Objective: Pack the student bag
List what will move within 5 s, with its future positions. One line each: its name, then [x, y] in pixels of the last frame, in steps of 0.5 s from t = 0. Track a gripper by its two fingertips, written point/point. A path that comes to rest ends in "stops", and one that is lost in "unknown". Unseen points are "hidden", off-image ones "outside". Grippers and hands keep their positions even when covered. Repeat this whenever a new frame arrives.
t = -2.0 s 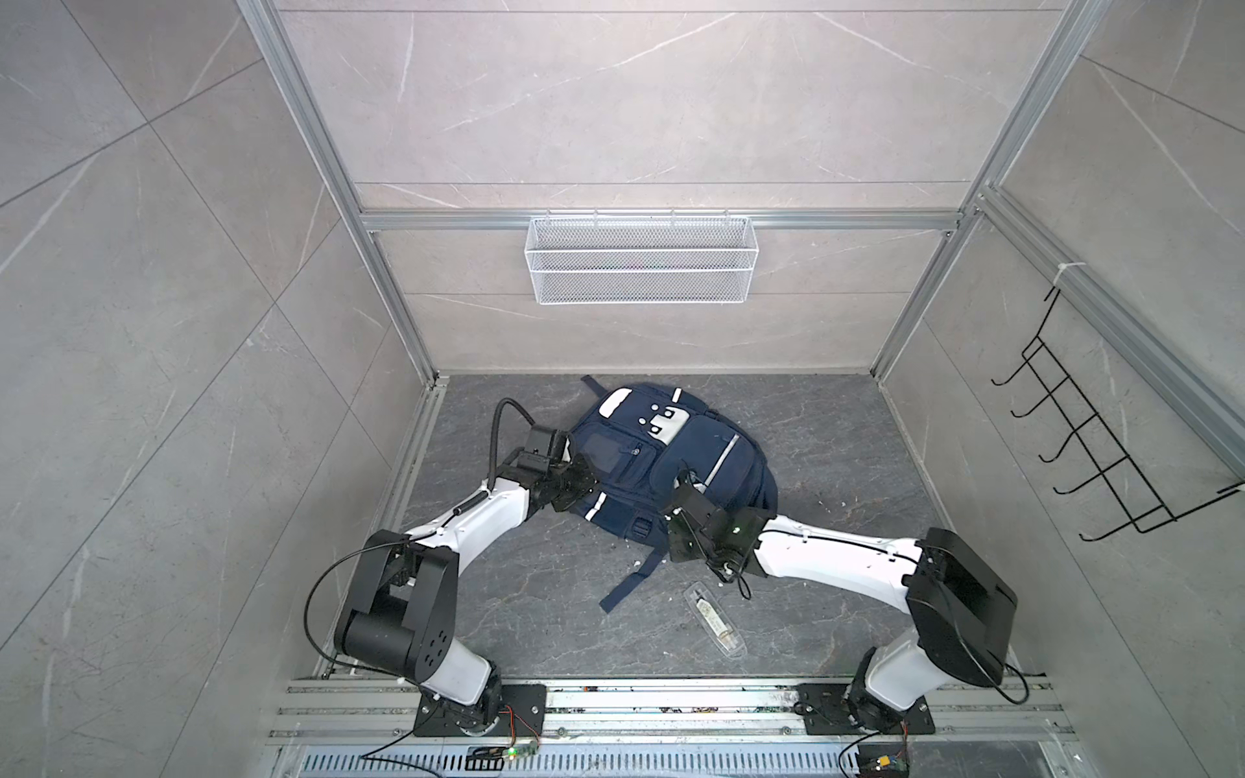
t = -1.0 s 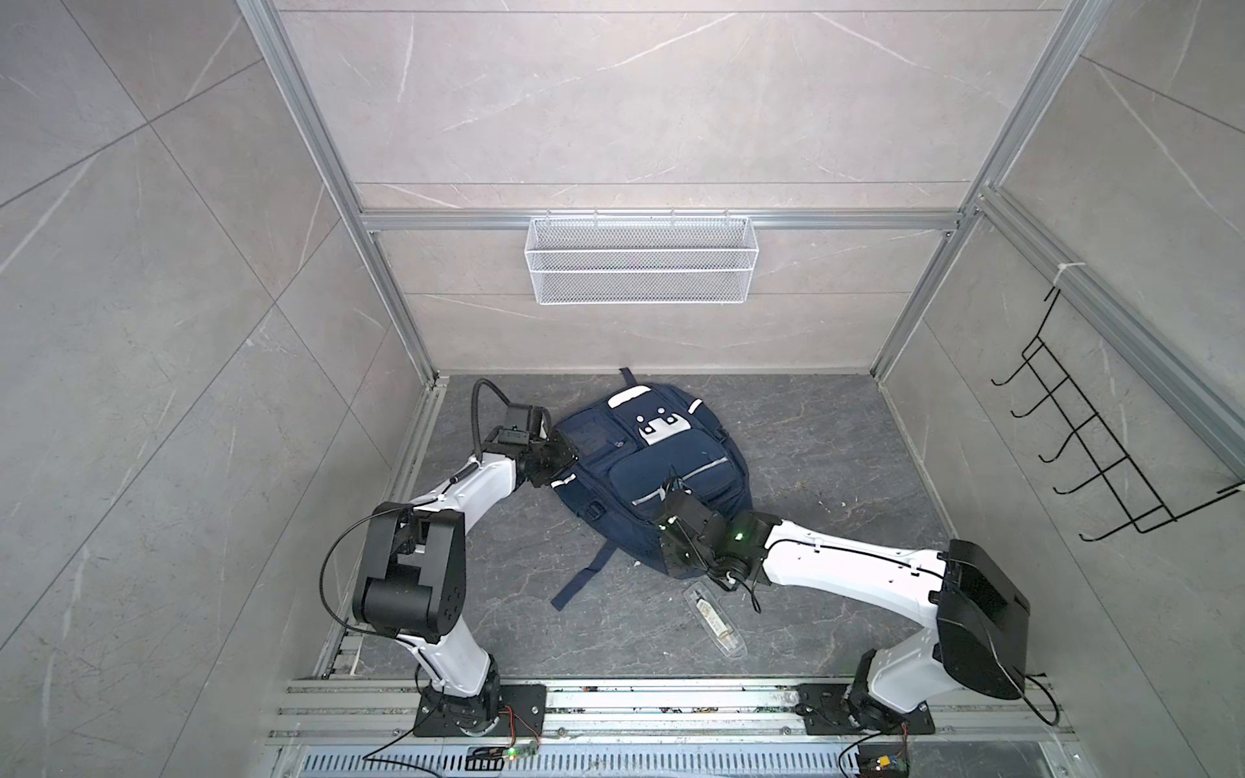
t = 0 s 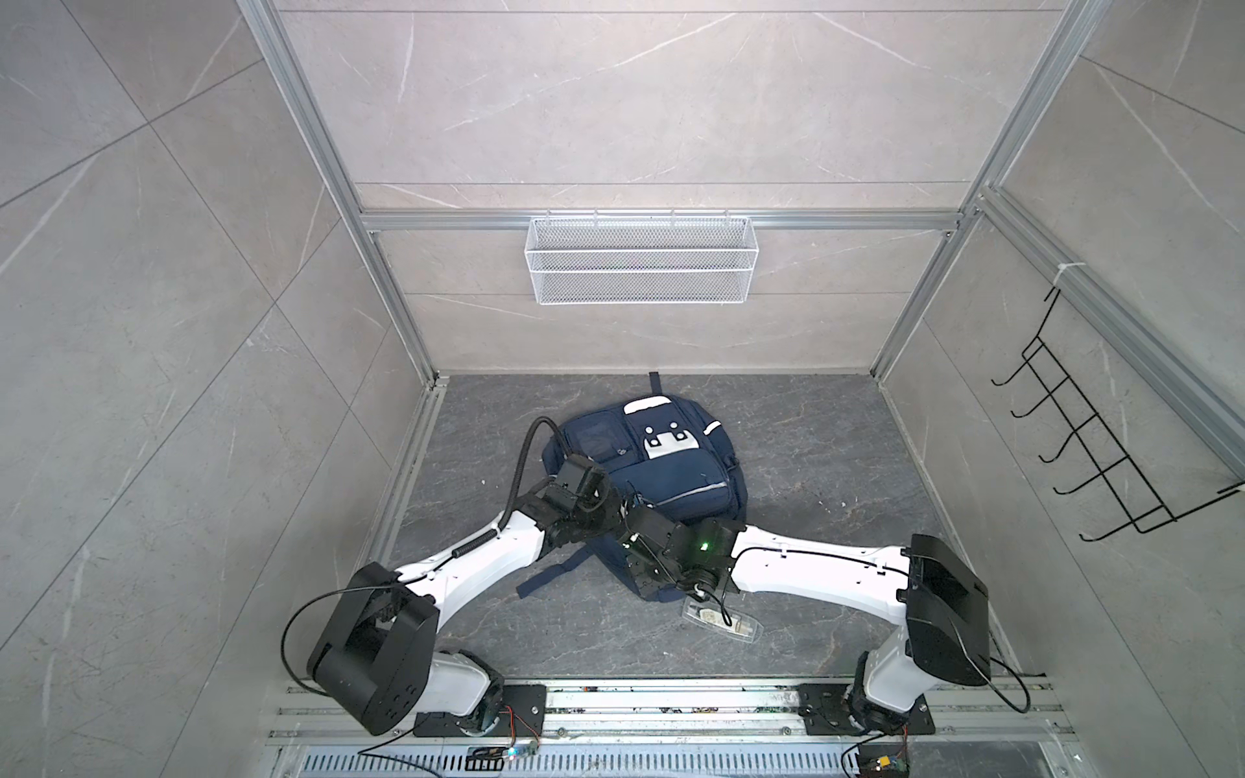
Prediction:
left gripper: [615, 512]/[609, 521] [607, 509]/[601, 519] [598, 507]/[593, 516] [595, 494]/[589, 505] [599, 500]/[593, 512] [607, 524]/[600, 535] [611, 539]/[603, 550] [611, 541]/[603, 553] [608, 535]/[601, 547] [595, 527]/[587, 539] [580, 516]/[572, 528]
right gripper: [632, 568]/[642, 580] [656, 564]/[665, 576] [679, 560]/[689, 572] [672, 564]/[682, 576] [650, 571]/[659, 583] [641, 575]/[651, 587] [634, 575]/[644, 586] [625, 574]/[635, 585] [617, 571]/[627, 583] [627, 569]/[636, 581] [661, 567]/[671, 578]

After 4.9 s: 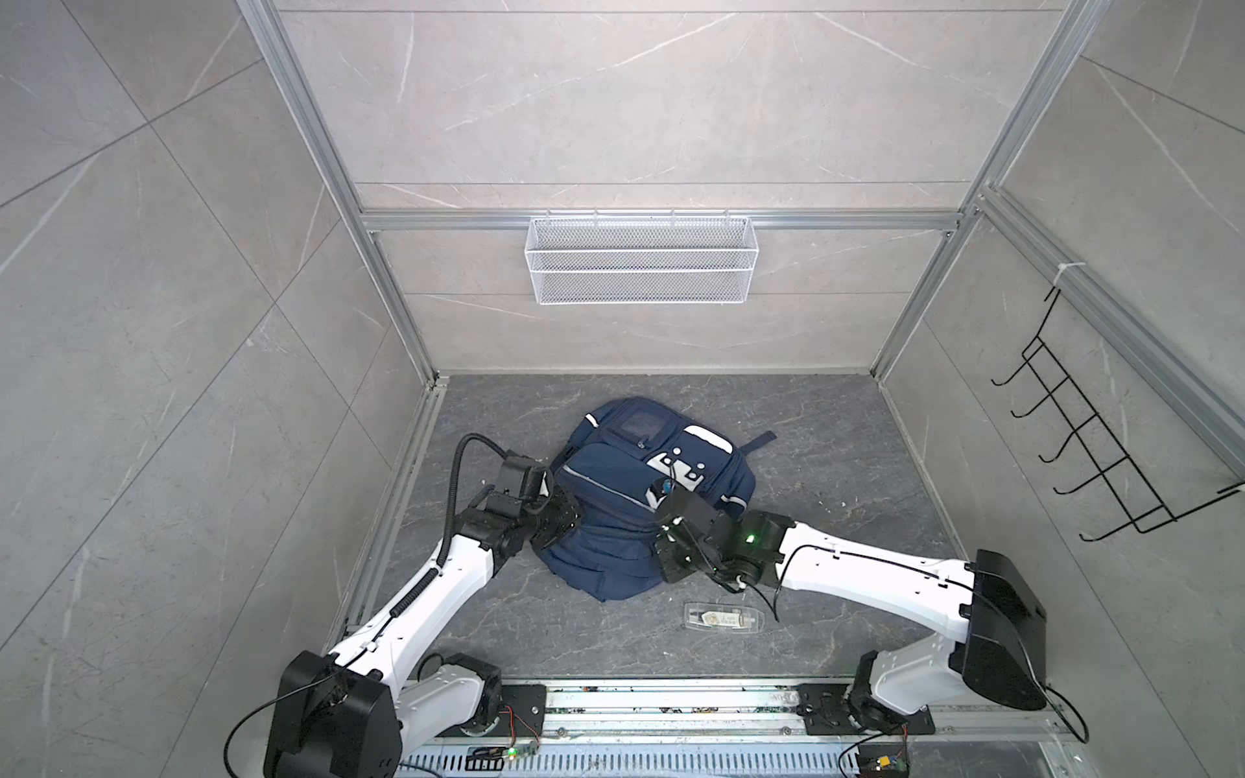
left gripper: [576, 517]/[568, 529] [596, 513]/[588, 525] [612, 513]/[604, 525] [615, 529]/[607, 541] [612, 538]/[605, 549] [600, 533]/[592, 545] [582, 533]/[574, 545] [584, 534]/[576, 546] stops
right gripper: [661, 568]/[671, 580] [660, 562]/[670, 574] [659, 558]/[669, 570] [657, 558]/[667, 570] [661, 559]/[670, 571] [674, 550]/[683, 562] [696, 530]/[703, 541] [701, 529]/[709, 541] [664, 546]/[674, 559] [641, 546]/[650, 560] [633, 561]/[645, 575]

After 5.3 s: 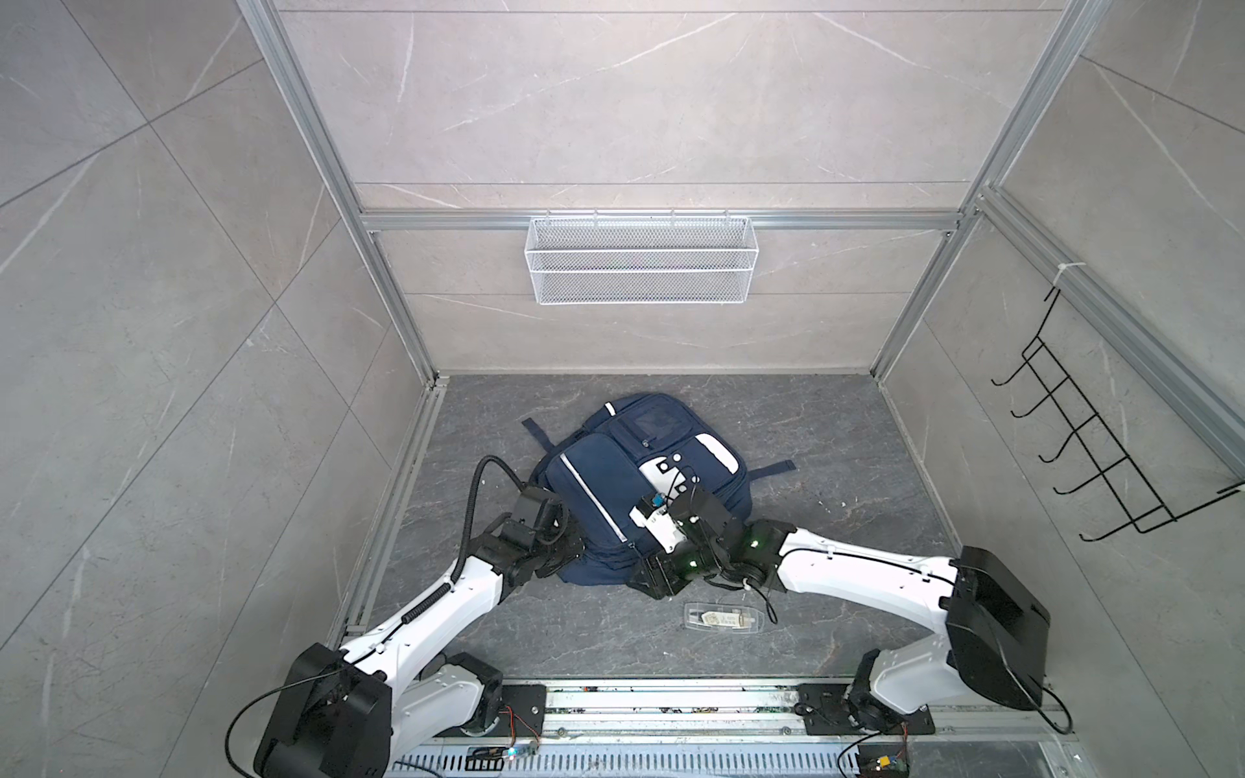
navy blue backpack: [638, 488] [638, 488] [640, 488] [644, 488] [648, 488] [656, 492] [669, 494] [671, 492] [671, 492] [622, 492] [609, 485]
left gripper: [586, 543]/[578, 554] [586, 543]/[578, 554] [591, 547]/[584, 558] [603, 548]/[595, 560] [619, 550]/[611, 562] [611, 523]/[603, 535] [617, 478]/[609, 490] [619, 475]/[611, 486] [611, 477]/[603, 488] [573, 512]/[566, 524] [582, 523]/[575, 535]
right gripper: [632, 580]/[646, 593] [650, 574]/[659, 587] [648, 568]/[657, 580] [646, 574]/[656, 585] [624, 578]/[634, 589] [659, 582]/[669, 593] [700, 574]/[710, 585] [693, 580]/[702, 591] [638, 562]/[648, 574] [637, 548]/[647, 560] [651, 542]/[660, 554]

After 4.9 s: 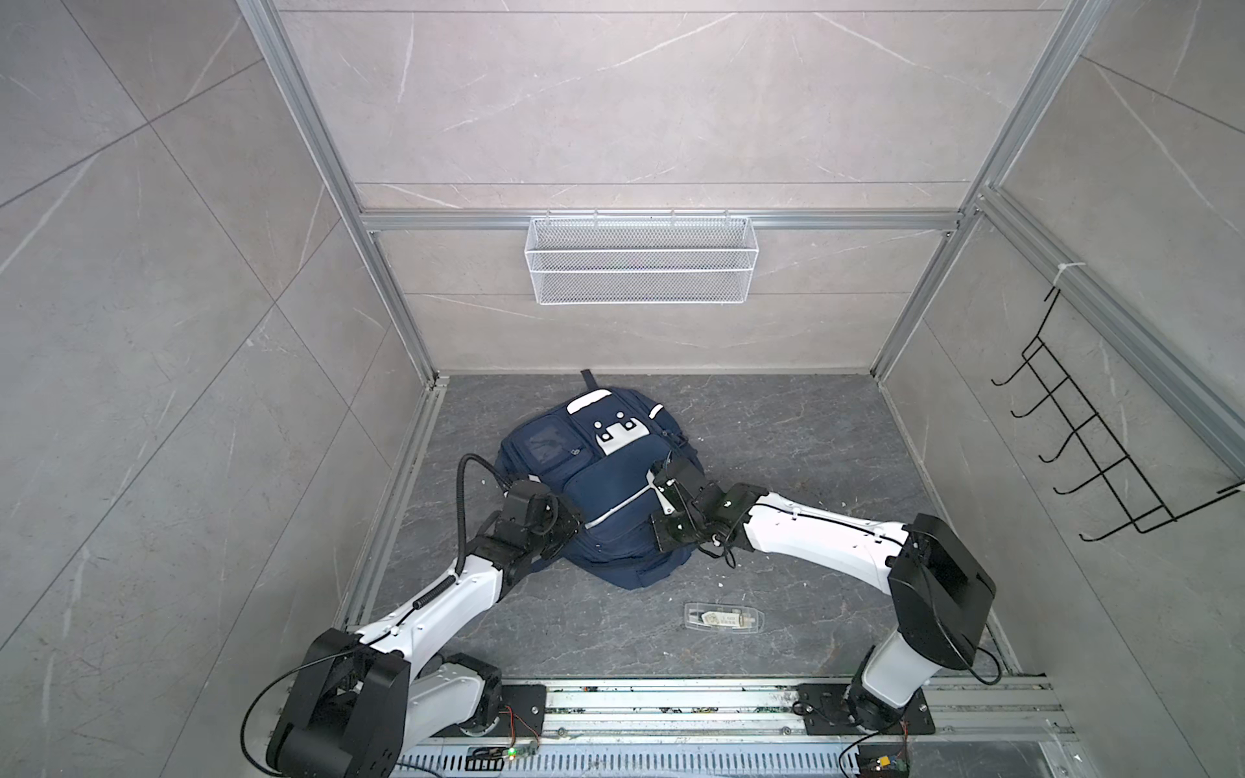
navy blue backpack: [605, 484] [625, 486] [635, 488] [647, 485] [653, 484] [655, 482] stops
left gripper: [580, 523]/[572, 535] [594, 522]/[586, 533] [599, 513]/[591, 524] [608, 502]/[600, 514] [618, 497]/[611, 509] [621, 500]/[613, 512] [619, 506]/[611, 518] [622, 516]/[614, 528] [660, 547]/[654, 561] [694, 598]/[683, 615] [715, 630]/[700, 649]
right gripper: [656, 539]/[665, 550] [631, 556]/[641, 567] [644, 560]/[654, 572] [677, 549]/[687, 560] [684, 550]/[694, 561] [671, 545]/[680, 557] [650, 533]/[659, 546] [650, 530]/[658, 544] [704, 574]/[713, 588] [711, 595]/[721, 610] [719, 609]/[730, 624]

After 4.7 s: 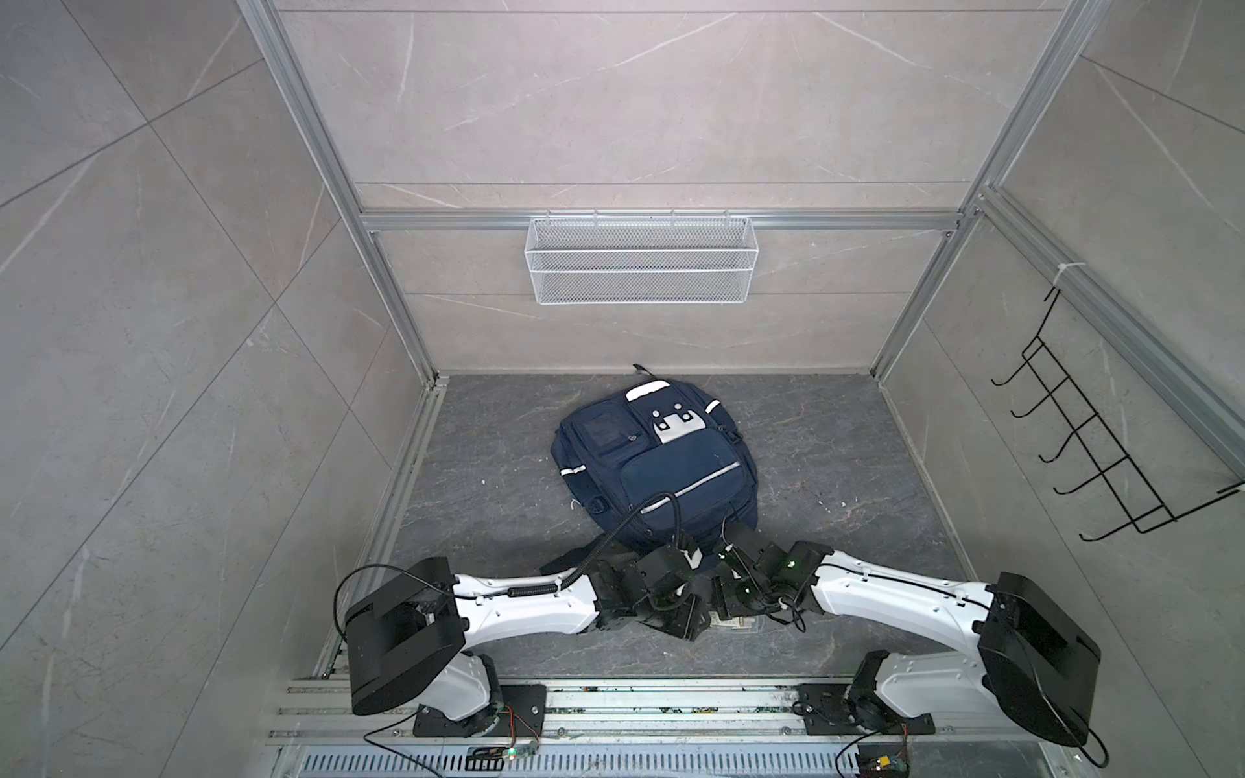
left gripper: [708, 619]/[694, 636] [720, 638]/[704, 657] [724, 638]/[710, 657] [728, 616]/[714, 633] [736, 607]/[718, 621] [744, 615]/[723, 625] [750, 617]/[726, 622] [754, 622]/[726, 621] [752, 626]/[724, 619] [744, 624]/[721, 616] [740, 619]/[718, 613]
right gripper: [714, 603]/[724, 619] [722, 613]/[733, 628] [726, 622]/[735, 640] [732, 624]/[743, 641] [742, 617]/[752, 633] [756, 604]/[764, 618] [767, 584]/[776, 599] [781, 558]/[788, 578] [784, 549]/[791, 572] stops

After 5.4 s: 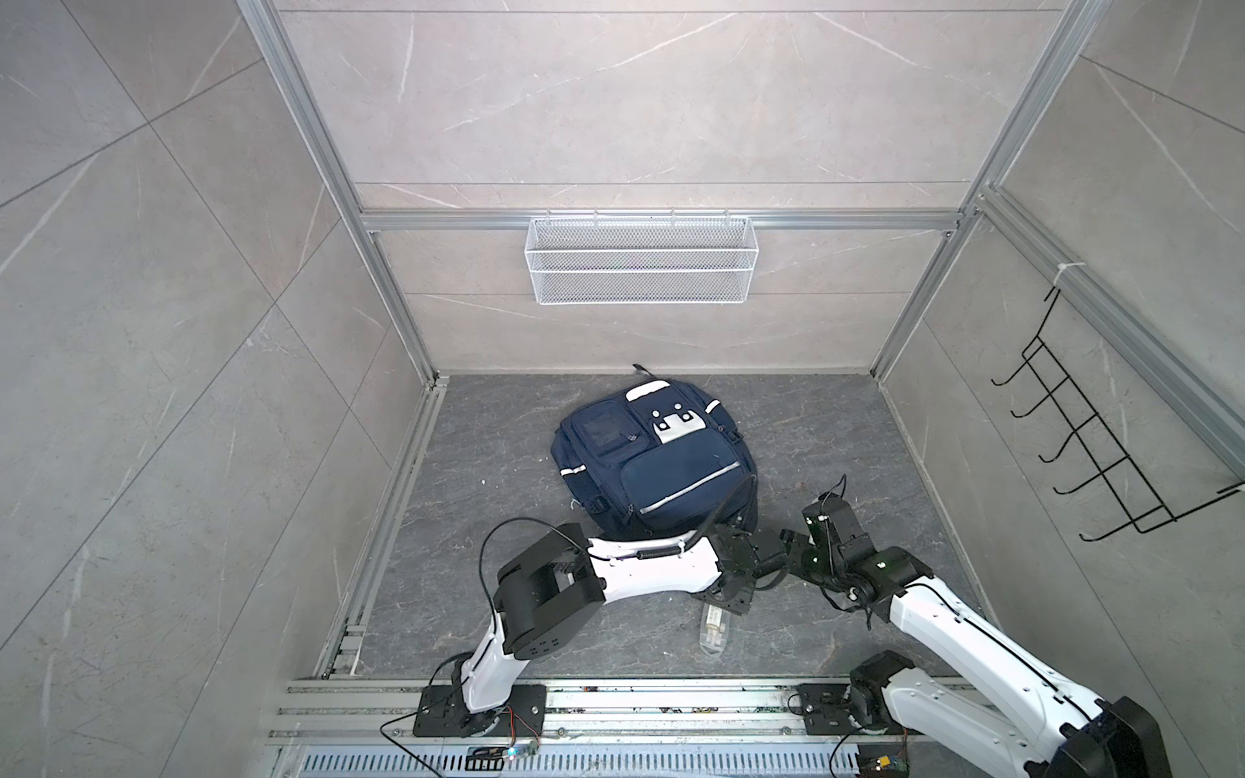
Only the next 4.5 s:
clear plastic pencil case: [718, 615] [703, 575] [691, 547] [694, 548] [694, 548] [696, 548] [717, 538] [746, 528] stops
left gripper: [733, 609]/[710, 603] [716, 563]/[693, 562] [703, 537]/[679, 537] [704, 539]/[681, 539] [704, 537]/[681, 539] [706, 536]/[678, 539] [697, 526]/[672, 534] [719, 524]/[694, 539] [733, 526]/[707, 543] [736, 527]/[708, 543]
right gripper: [782, 543]/[788, 566] [754, 547]/[766, 570] [720, 556]/[740, 578] [689, 556]/[713, 578] [689, 552]/[708, 569] [690, 550]/[706, 565] [710, 540]/[724, 556] [738, 527]/[750, 546] stops

